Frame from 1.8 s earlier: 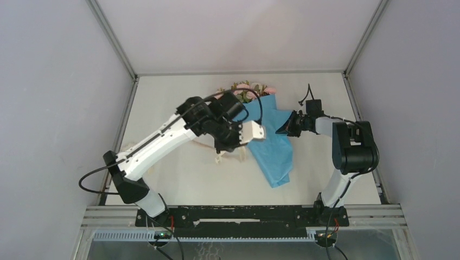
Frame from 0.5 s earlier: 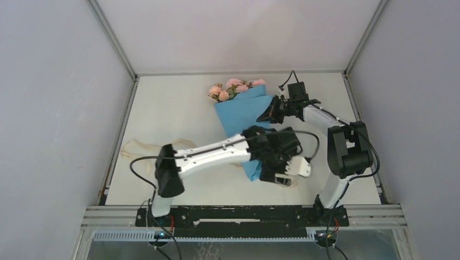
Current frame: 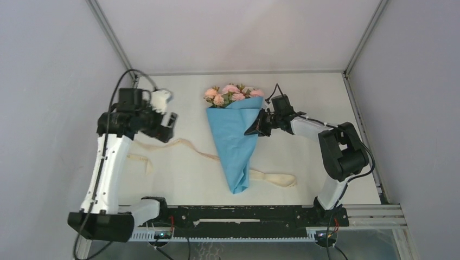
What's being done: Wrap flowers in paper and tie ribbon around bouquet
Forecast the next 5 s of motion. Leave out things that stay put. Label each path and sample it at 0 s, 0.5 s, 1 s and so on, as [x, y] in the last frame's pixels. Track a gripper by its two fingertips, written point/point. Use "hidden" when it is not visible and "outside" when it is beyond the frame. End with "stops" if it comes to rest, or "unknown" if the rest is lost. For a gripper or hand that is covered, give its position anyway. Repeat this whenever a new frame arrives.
pink flower bouquet in blue paper: [234, 130] [226, 136] [228, 137] [230, 138] [233, 140] [235, 141] [235, 141] [235, 141] [234, 140] [231, 139] [227, 138]
cream ribbon: [206, 157] [203, 161] [213, 159] [224, 157] [232, 157] [236, 162] [236, 162] [238, 160] [257, 152] [247, 153] [238, 156]
robot's left gripper: [154, 125]/[173, 134] [115, 157]/[135, 152] [129, 149]/[131, 149] [168, 125]/[168, 125] [237, 138]/[237, 138] [242, 153]/[242, 153] [241, 153]/[241, 153] [240, 153]/[240, 153] [239, 152]/[239, 152] [237, 150]/[237, 150] [228, 137]/[228, 137]
robot's right gripper: [245, 134]/[245, 134] [237, 141]/[237, 141] [240, 143]/[240, 143] [243, 146]/[243, 146] [245, 148]/[245, 148] [262, 148]/[269, 150] [281, 172]/[292, 176] [292, 167]/[292, 167] [330, 104]/[330, 104] [244, 126]/[244, 126] [235, 147]/[235, 147]

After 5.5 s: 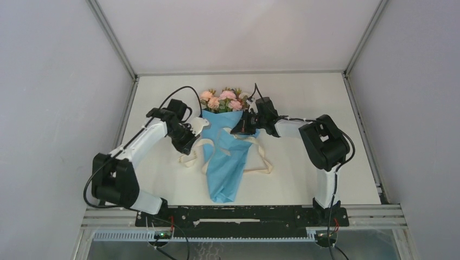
cream ribbon: [227, 152] [239, 151] [239, 146] [239, 147] [240, 148] [240, 148] [240, 147] [239, 145] [237, 143] [233, 141] [234, 146]
robot's left gripper: [189, 154]/[189, 154] [232, 141]/[232, 141] [233, 117]/[233, 117] [233, 121]/[233, 121] [234, 123]/[234, 123] [226, 122]/[231, 126] [215, 132]/[221, 138] [219, 140]/[219, 140] [217, 125]/[217, 125] [203, 108]/[205, 110] [224, 124]/[227, 139]
robot's right gripper: [231, 132]/[231, 132] [227, 133]/[227, 133] [231, 133]/[232, 133] [233, 130]/[237, 132] [231, 123]/[235, 125] [234, 126]/[234, 126] [235, 128]/[235, 128] [238, 123]/[238, 123] [240, 120]/[240, 120] [241, 134]/[241, 134] [241, 134]/[241, 134]

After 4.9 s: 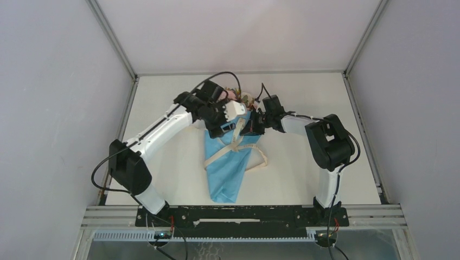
robot's left gripper: [218, 121]/[222, 136] [230, 138]/[229, 153] [231, 135]/[231, 135] [233, 130]/[233, 130] [234, 135]/[234, 135] [235, 136]/[235, 136] [235, 136]/[235, 136] [235, 136]/[235, 137] [194, 127]/[203, 138] [195, 134]/[198, 145] [190, 134]/[190, 134]
robot's right gripper: [241, 134]/[241, 134] [240, 132]/[240, 132] [238, 139]/[238, 139] [241, 154]/[241, 154] [253, 141]/[256, 142] [253, 138]/[255, 138] [247, 146]/[252, 145] [249, 148]/[249, 148] [251, 147]/[251, 147] [251, 148]/[251, 148] [250, 153]/[250, 153]

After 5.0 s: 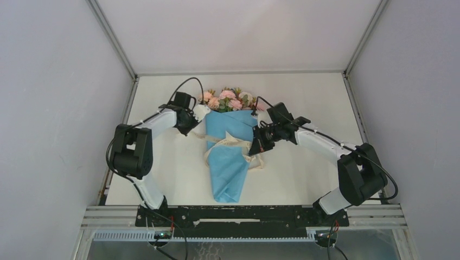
pink flower bouquet in blue paper: [231, 138] [230, 138] [229, 138] [229, 138] [230, 138] [230, 138] [230, 137] [231, 137] [232, 133] [233, 128] [234, 123]
cream ribbon: [232, 147] [232, 148] [232, 150] [232, 151] [230, 148] [228, 147] [225, 147] [221, 147] [223, 147] [227, 148] [231, 146]
robot's left gripper: [189, 132]/[189, 132] [186, 128]/[186, 128] [206, 133]/[204, 150] [205, 147]/[204, 150] [195, 147]/[195, 147] [186, 138]/[186, 138] [192, 137]/[192, 137] [194, 139]/[194, 139] [198, 138]/[198, 138] [149, 134]/[149, 134] [139, 156]/[139, 156]
robot's right gripper: [249, 154]/[249, 154] [249, 159]/[249, 159] [248, 152]/[248, 152] [247, 148]/[247, 148] [253, 143]/[253, 143] [250, 143]/[250, 143] [224, 138]/[224, 138] [224, 131]/[224, 131] [224, 129]/[224, 129] [302, 114]/[302, 114] [318, 136]/[318, 136]

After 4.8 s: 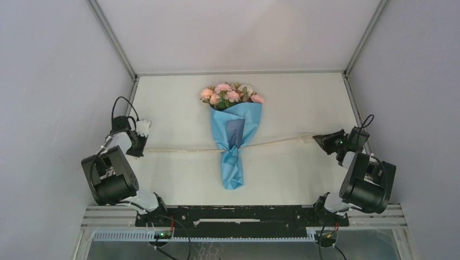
cream ribbon: [230, 148] [234, 143] [247, 139] [244, 139] [242, 139] [239, 141] [240, 147] [240, 147] [247, 149] stops
robot's left gripper: [139, 155]/[139, 155] [147, 148]/[147, 148] [208, 119]/[208, 119] [205, 121]/[205, 121] [204, 124]/[204, 124] [193, 145]/[199, 154] [207, 144]/[215, 154] [226, 136]/[229, 140] [227, 141]/[227, 141] [226, 144]/[226, 144] [225, 146]/[225, 146]
robot's right gripper: [316, 136]/[316, 136] [318, 129]/[318, 129] [303, 121]/[316, 128] [227, 154]/[231, 137] [213, 140]/[217, 127] [221, 129]/[221, 129] [223, 130]/[223, 130] [223, 132]/[223, 132] [255, 121]/[261, 120] [283, 145]/[293, 147] [285, 138]/[293, 139]

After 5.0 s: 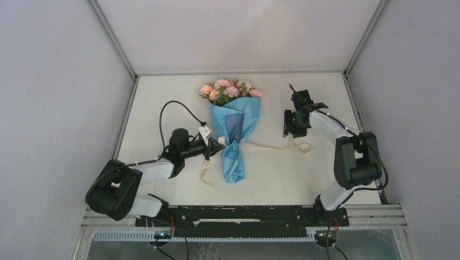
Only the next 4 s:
cream ribbon: [248, 149] [247, 149] [240, 147] [223, 144] [223, 146] [223, 148] [223, 148] [224, 152] [224, 154]
robot's left gripper: [225, 146]/[225, 146] [225, 146]/[225, 146] [225, 145]/[225, 145] [226, 150]/[226, 150] [226, 150]/[226, 150] [225, 150]/[225, 150] [225, 152]/[225, 152] [213, 127]/[214, 145] [206, 129]/[204, 144]
robot's right gripper: [285, 136]/[294, 137] [290, 142]/[290, 142] [242, 122]/[242, 122] [198, 120]/[202, 117] [231, 128]/[236, 120] [224, 151]/[225, 139] [221, 150]/[221, 150] [226, 144]/[226, 144] [226, 143]/[226, 143]

